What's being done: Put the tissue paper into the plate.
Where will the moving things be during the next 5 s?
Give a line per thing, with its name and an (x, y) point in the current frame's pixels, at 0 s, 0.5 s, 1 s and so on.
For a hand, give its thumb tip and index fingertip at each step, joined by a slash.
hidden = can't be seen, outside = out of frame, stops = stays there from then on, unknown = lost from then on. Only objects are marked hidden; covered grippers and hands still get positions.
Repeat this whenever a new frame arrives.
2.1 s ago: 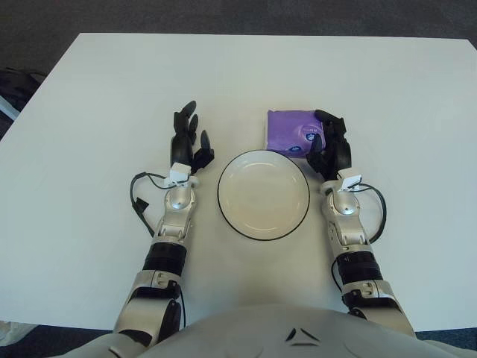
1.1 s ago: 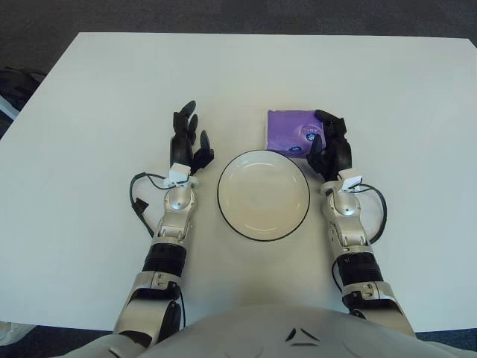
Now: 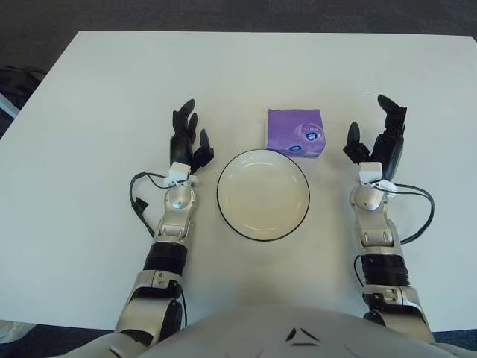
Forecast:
right robot hand: (355, 123)/(379, 96) (336, 126)/(354, 90) (316, 129)/(329, 83) (300, 134)/(307, 79) (297, 142)/(294, 83) (294, 150)/(281, 86) (296, 151)/(279, 89) (299, 149)/(278, 90) (303, 148)/(278, 92) (305, 149)/(279, 95) (307, 151)/(281, 99)

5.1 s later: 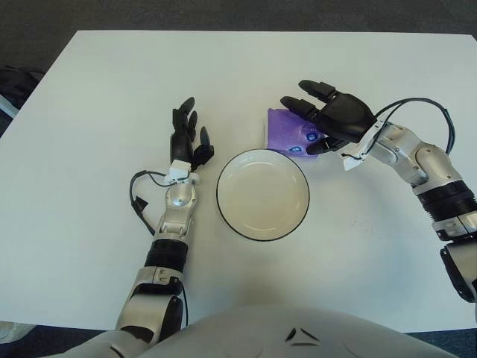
right robot hand: (307, 151)/(282, 99) (305, 152)/(279, 100) (302, 152)/(277, 101) (300, 152)/(274, 103) (299, 154)/(272, 106) (299, 156)/(270, 109) (301, 158)/(269, 111) (301, 159)/(272, 113) (298, 159)/(277, 115) (296, 159)/(280, 117) (295, 158)/(283, 120)

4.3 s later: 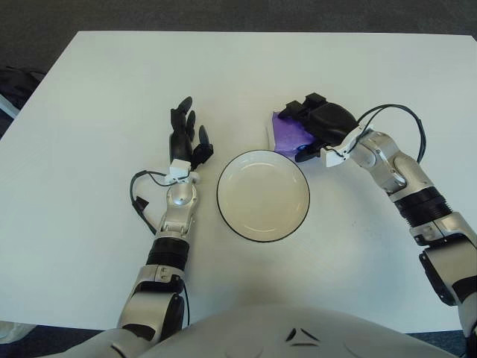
purple tissue pack: (297, 134) (299, 135) (300, 136) (304, 129) (308, 109) (300, 85) (282, 99) (258, 146) (251, 180) (248, 191) (247, 192)
right robot hand: (296, 159)/(279, 116) (295, 158)/(282, 119) (295, 158)/(284, 122) (296, 150)/(289, 115) (299, 130)/(297, 91) (293, 113)/(295, 65) (280, 128)/(278, 77) (266, 173)/(254, 123) (267, 209)/(244, 160) (266, 219)/(239, 173) (265, 220)/(239, 175)

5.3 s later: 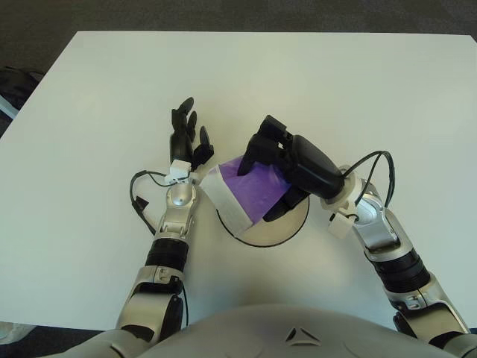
purple tissue pack: (247, 192) (252, 195) (257, 198) stops
right robot hand: (265, 219)/(238, 175) (268, 214)/(231, 157) (271, 209)/(224, 140) (273, 189)/(231, 120) (278, 161)/(250, 94) (300, 112)/(308, 55) (314, 116)/(324, 77) (316, 123)/(323, 87) (319, 131)/(323, 98) (318, 135)/(320, 108) (317, 139)/(316, 117)

